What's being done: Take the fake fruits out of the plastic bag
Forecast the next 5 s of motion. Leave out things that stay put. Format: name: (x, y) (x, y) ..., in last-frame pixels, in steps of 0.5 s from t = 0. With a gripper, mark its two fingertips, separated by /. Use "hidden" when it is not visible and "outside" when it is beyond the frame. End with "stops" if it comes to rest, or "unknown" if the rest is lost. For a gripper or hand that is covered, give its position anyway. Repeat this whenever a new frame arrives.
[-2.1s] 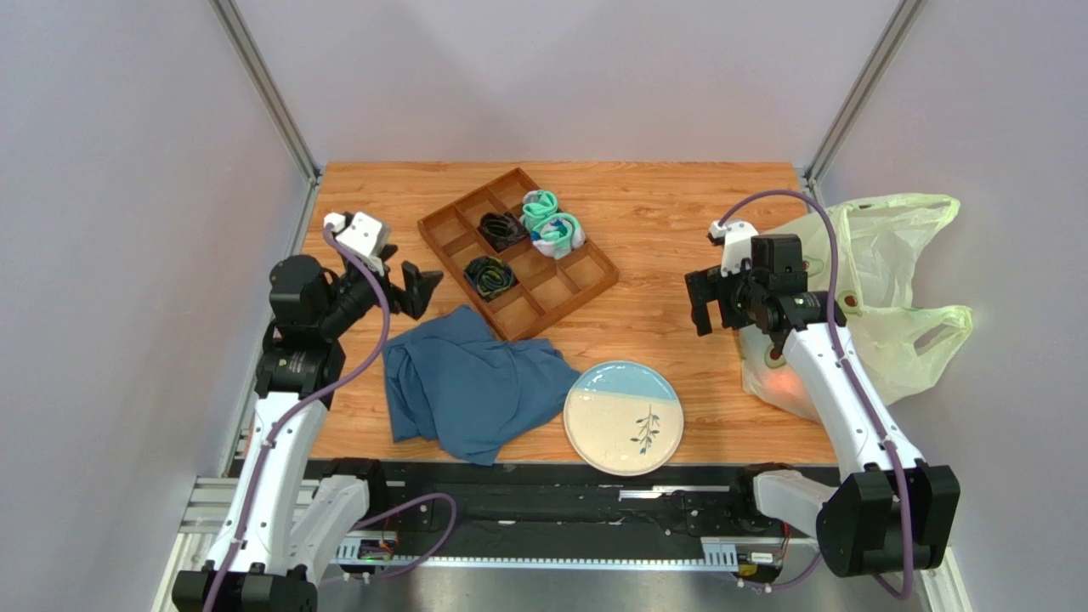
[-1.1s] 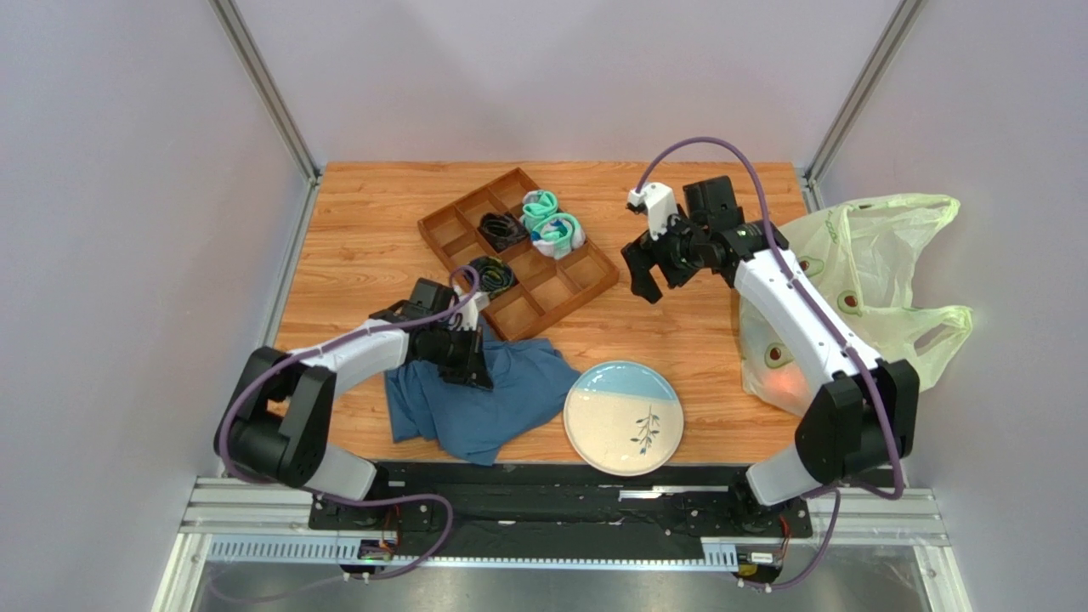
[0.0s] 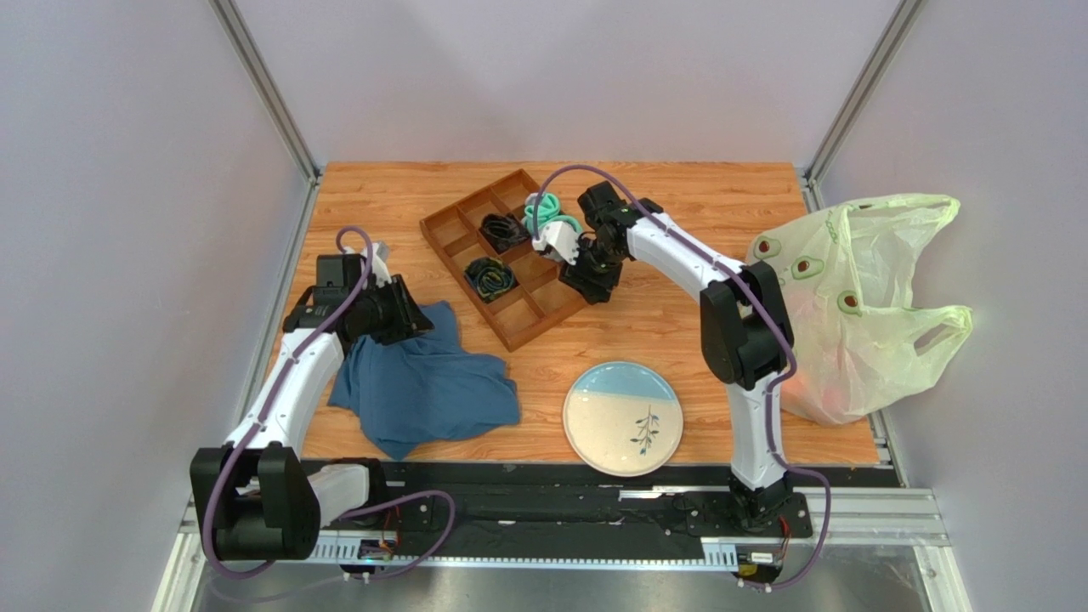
wooden divided tray with rolled socks: (515, 258) (491, 243) (481, 235) stops
pale green plastic bag: (845, 309) (845, 309) (845, 309) (845, 309) (845, 309) (843, 309) (829, 304) (705, 245) (683, 238) (684, 238) (681, 227)
round red fake fruit: hidden hidden hidden hidden hidden hidden hidden (687, 249) (641, 238) stops
robot's left gripper: (422, 330)/(431, 326) (427, 320)/(437, 316) (417, 328)/(440, 320) (396, 295)/(435, 289) (416, 254)/(452, 259) (440, 226)/(473, 235) (442, 231)/(474, 239) (441, 231)/(474, 238) (475, 187)/(508, 206) (573, 136)/(602, 166) (613, 150)/(622, 159)
robot's right gripper: (593, 302)/(598, 283) (574, 278)/(575, 266) (584, 305)/(593, 270) (610, 264)/(644, 231) (767, 227)/(823, 223) (864, 223)/(912, 240) (881, 198)/(883, 199) (625, 161)/(626, 161) (656, 169)/(712, 154) (712, 197)/(770, 194) (716, 169)/(752, 167)

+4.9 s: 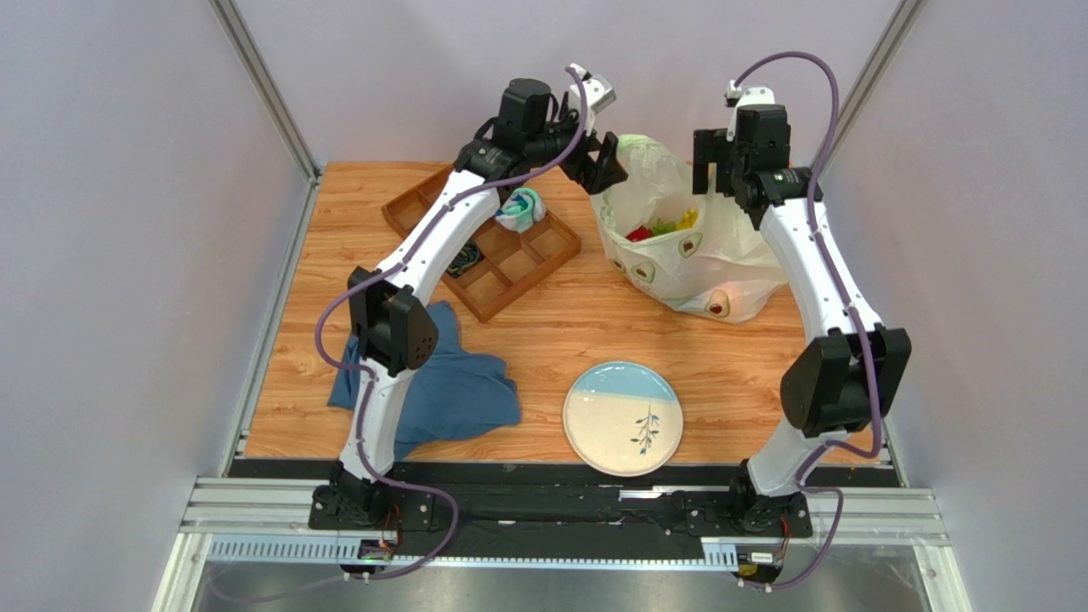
pale green plastic bag: (687, 238) (663, 192) (662, 228) (653, 268) (653, 270) (645, 269) (642, 264) (639, 257) (641, 260) (645, 250) (649, 248)
dark purple fake fruit: hidden hidden (668, 257) (665, 285) (665, 286) (661, 278) (660, 275) hidden hidden (643, 337) (609, 390)
round red fake fruit: (641, 238) hidden (637, 250) (628, 279) stops
orange fake fruit: hidden hidden (695, 264) (690, 286) (690, 287) hidden hidden hidden hidden hidden hidden
robot's left gripper: (602, 147)/(627, 174) (602, 83)/(602, 83) (565, 198)/(565, 198) (563, 262)/(563, 262) (564, 257)/(564, 257) (558, 282)/(558, 282) (563, 280)/(563, 280) (564, 279)/(564, 279) (566, 280)/(566, 280) (570, 267)/(570, 267) (566, 266)/(566, 266)
robot's right gripper: (708, 178)/(761, 176) (738, 85)/(738, 85) (779, 240)/(781, 240) (706, 218)/(744, 189) (647, 289)/(650, 285) (674, 282)/(678, 278) (654, 288)/(675, 269) (647, 289)/(667, 269) (639, 291)/(656, 275) (640, 326)/(650, 298) (615, 418)/(609, 388)

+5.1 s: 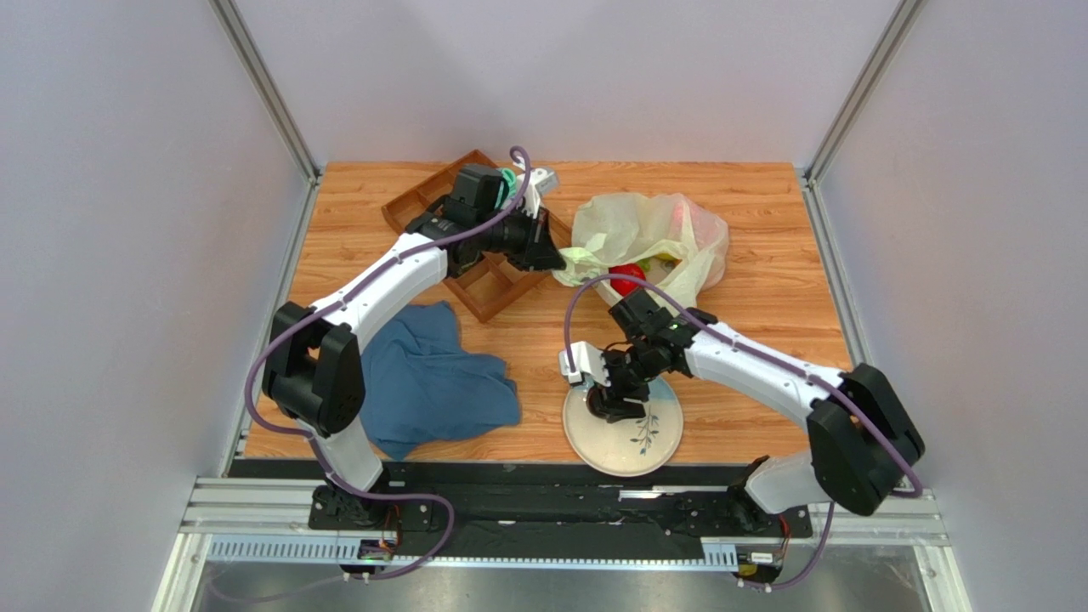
dark purple fake fruit: (602, 401) (582, 405) stops
round red fake fruit: (626, 280) (626, 280) (626, 280) (624, 280) (624, 280) (624, 277) (630, 282) (628, 365) (615, 372) (607, 375) (607, 376)
robot's left gripper: (565, 264)/(565, 264) (564, 264)/(564, 264) (564, 266)/(564, 266) (563, 269)/(563, 269) (560, 274)/(560, 274) (559, 277)/(559, 277) (559, 279)/(559, 279) (560, 278)/(560, 278) (553, 286)/(553, 286) stops
robot's right gripper: (608, 419)/(602, 390) (589, 423)/(580, 392) (613, 390)/(605, 340) (619, 288)/(627, 274) (641, 296)/(665, 275) (616, 287)/(643, 271) (632, 273)/(654, 254) (635, 386)/(641, 356) (616, 387)/(622, 360) (610, 390)/(618, 357) (633, 289)/(650, 259)

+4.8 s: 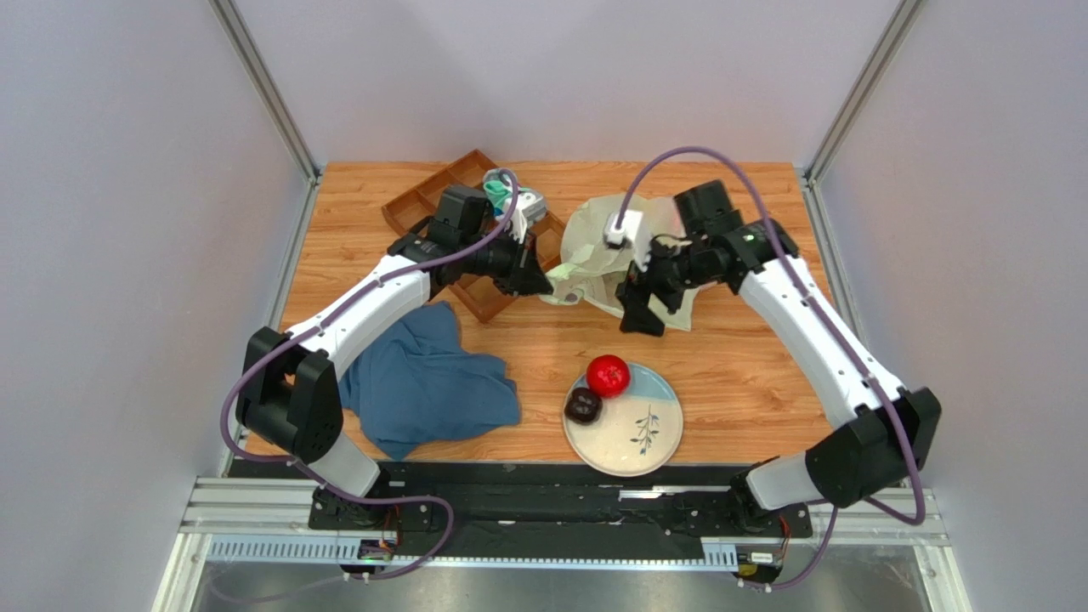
deep red fake apple: hidden hidden (592, 263) (597, 276) (602, 272) (605, 268) (622, 260) (635, 272) (656, 359) (666, 397) (664, 393)
green fake grapes: hidden hidden (633, 265) (644, 282) hidden hidden (610, 258) (613, 259) stops
yellow fake fruit: hidden hidden (651, 259) (672, 267) hidden hidden (668, 267) hidden hidden hidden hidden
robot's left gripper: (552, 289)/(552, 289) (560, 281)/(560, 281) (562, 265)/(562, 265) (555, 285)/(555, 285) (560, 274)/(560, 274) (562, 270)/(562, 270) (565, 270)/(565, 270) (568, 268)/(568, 268) (568, 268)/(568, 268) (564, 275)/(564, 275) (563, 277)/(563, 277)
robot's right gripper: (623, 329)/(635, 289) (626, 287)/(636, 275) (678, 266)/(695, 255) (610, 290)/(626, 271) (595, 279)/(623, 253) (587, 265)/(605, 250) (611, 262)/(627, 245) (629, 268)/(645, 249) (644, 362)/(655, 343) (646, 391)/(656, 375) (636, 382)/(650, 365)

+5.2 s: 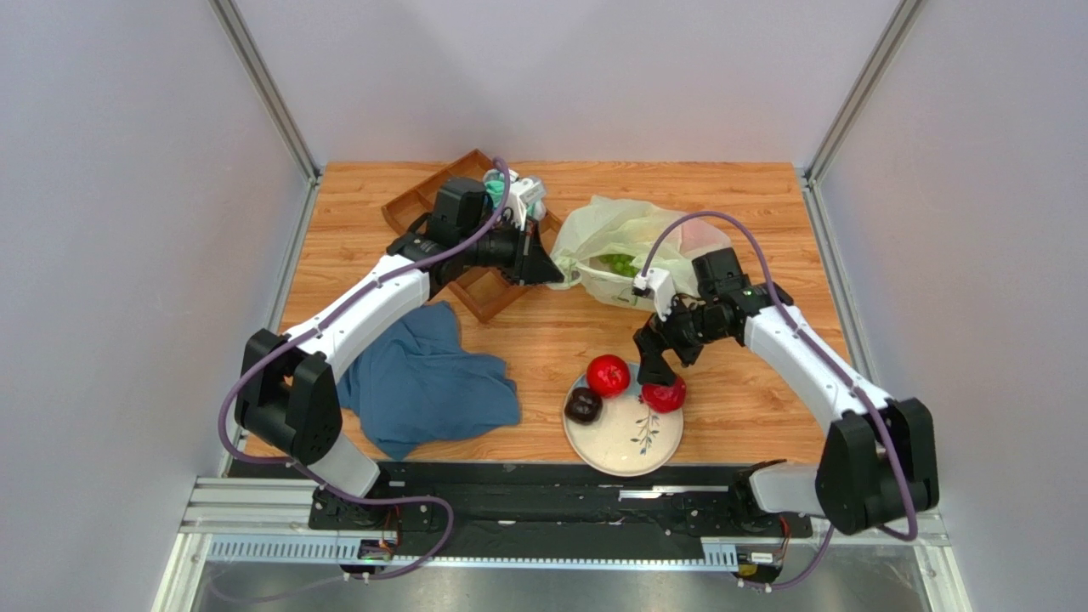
pale green plastic bag: (643, 255) (643, 255) (643, 255) (643, 257) (643, 258) (649, 245) (666, 204) (665, 255) (669, 285) (665, 279) (660, 264)
deep red fake apple: (663, 391) (653, 379) (643, 364) (648, 374) stops
green fake grapes: (619, 264) (622, 264) (621, 264) (622, 265) (621, 265) (619, 267) hidden hidden hidden hidden (649, 272)
robot's left gripper: (563, 277)/(563, 277) (565, 276)/(565, 276) (565, 276)/(565, 276) (565, 276)/(565, 276) (569, 280)/(569, 280) (570, 279)/(570, 279) (597, 153)/(597, 153) (592, 301)/(592, 301) (600, 290)/(600, 290) stops
robot's right gripper: (639, 381)/(659, 349) (655, 401)/(675, 366) (648, 389)/(663, 362) (664, 372)/(682, 326) (634, 282)/(662, 242) (657, 265)/(657, 264) (738, 108)/(738, 108) (728, 343)/(769, 323) (653, 272)/(672, 250) (646, 291)/(657, 281) (676, 272)/(716, 250)

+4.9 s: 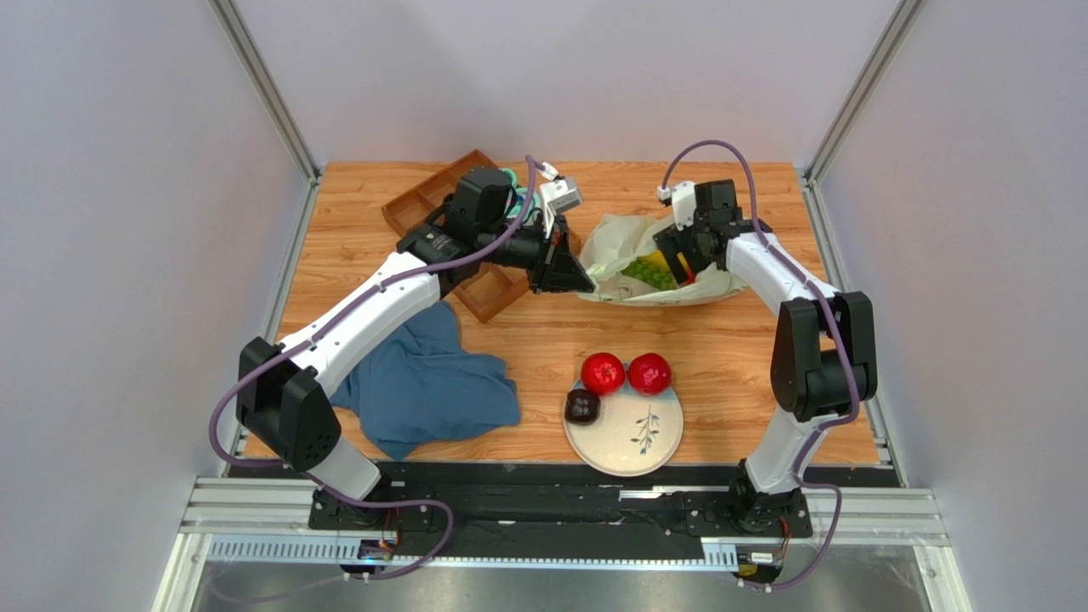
pale green plastic bag: (660, 264) (660, 264) (663, 262) (670, 262) (671, 260) (668, 263) (668, 264) (662, 266) (656, 267) (651, 276) (658, 289)
large bright red fake fruit: (690, 272) (685, 272) (687, 269) (682, 260) (670, 402) hidden (670, 427) (656, 431) (666, 430) stops
green fake grapes: (649, 272) (646, 274) (658, 275) (660, 277) (664, 277) (666, 279) (666, 279) hidden (656, 279) (655, 290) (659, 299)
yellow fake fruit: (661, 260) hidden hidden hidden hidden hidden hidden hidden hidden (677, 279) hidden
robot's left gripper: (595, 287)/(595, 287) (598, 285)/(598, 285) (599, 285)/(599, 285) (601, 280)/(601, 280) (599, 284)/(599, 284) (591, 299)/(591, 299) (590, 300)/(590, 300) (590, 297)/(590, 297) (577, 299)/(577, 299) (564, 302)/(564, 302) (577, 312)/(577, 312)
robot's right gripper: (678, 272)/(712, 254) (680, 284)/(719, 261) (679, 286)/(707, 268) (659, 268)/(684, 245) (658, 423)/(664, 383) (656, 458)/(643, 413) (657, 381)/(658, 325) (640, 264)/(644, 257) (680, 308)/(686, 301) (716, 275)/(739, 260) (705, 335)/(726, 316)

